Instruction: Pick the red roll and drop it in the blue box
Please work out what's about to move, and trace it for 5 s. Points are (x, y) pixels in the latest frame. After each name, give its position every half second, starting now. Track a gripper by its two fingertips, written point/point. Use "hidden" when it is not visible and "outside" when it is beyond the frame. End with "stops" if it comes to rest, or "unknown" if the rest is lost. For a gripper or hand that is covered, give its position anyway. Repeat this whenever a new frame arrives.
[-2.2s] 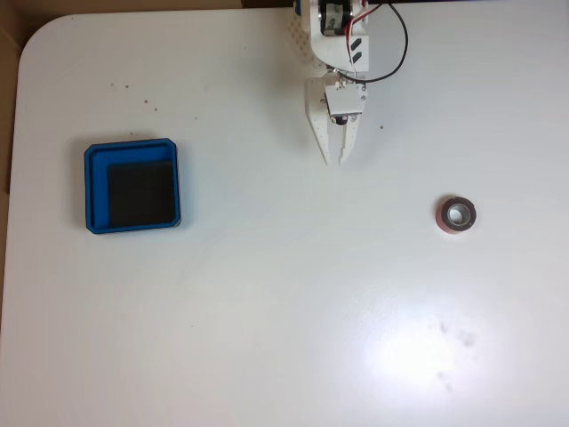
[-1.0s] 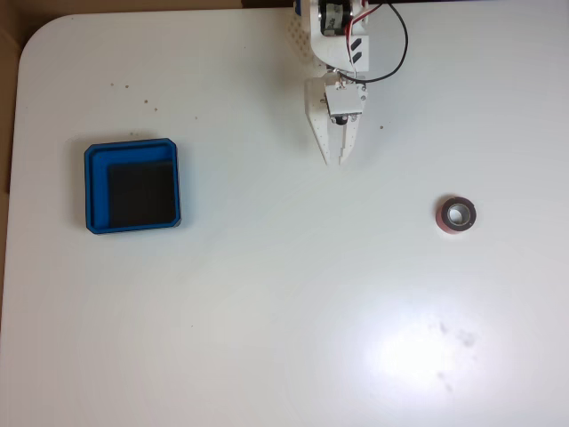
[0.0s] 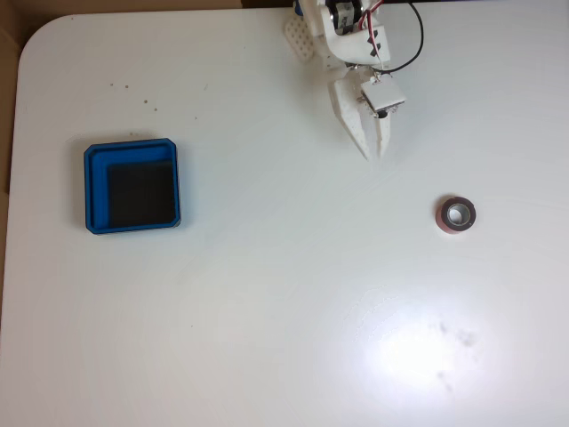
gripper: (377, 158)/(377, 158) (383, 156)/(383, 156) (404, 167)/(405, 167) (427, 199)/(427, 199) (415, 214)/(430, 215) (430, 224)/(455, 226) (430, 234)/(455, 236) (437, 231)/(462, 233) (436, 231)/(462, 232) (429, 229)/(454, 231) (429, 229)/(454, 231)

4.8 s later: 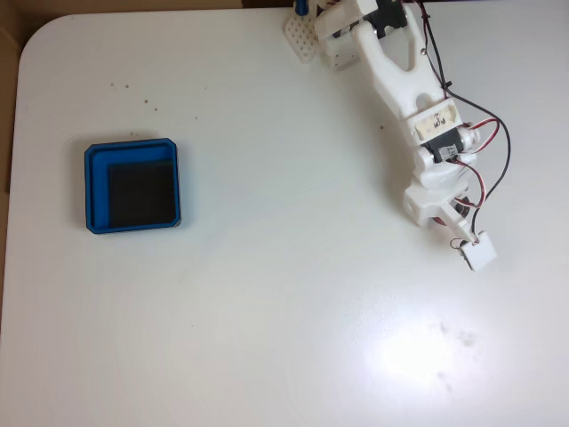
red tape roll: (450, 208) (445, 209) (439, 213) (444, 218) (411, 226) (255, 215) (155, 184) (132, 165) (124, 184) (119, 187) (123, 189)
gripper: (429, 229)/(454, 231) (429, 229)/(442, 230) (429, 228)/(431, 228) (437, 231)/(438, 231) (409, 249)/(410, 249) (214, 232)/(214, 233) (136, 182)/(137, 183) (107, 150)/(107, 151) (102, 172)/(102, 173) (98, 173)/(98, 174) (97, 171)/(96, 172)

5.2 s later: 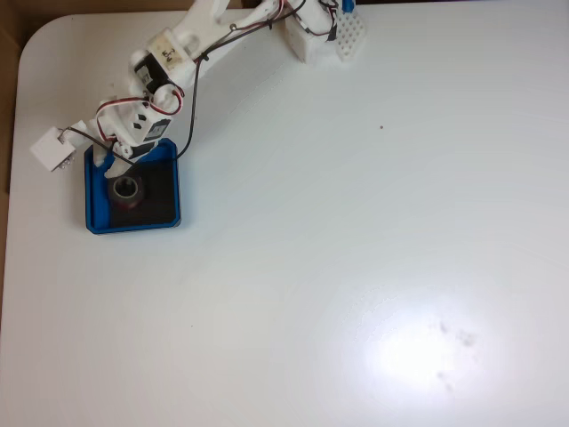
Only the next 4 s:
gripper: (94, 168)/(93, 174) (95, 160)/(94, 170) (153, 130)/(154, 139) (213, 132)/(218, 138) (263, 154)/(273, 157) (324, 166)/(338, 166) (338, 166)/(351, 165) (338, 164)/(338, 164) (338, 164)/(338, 164)

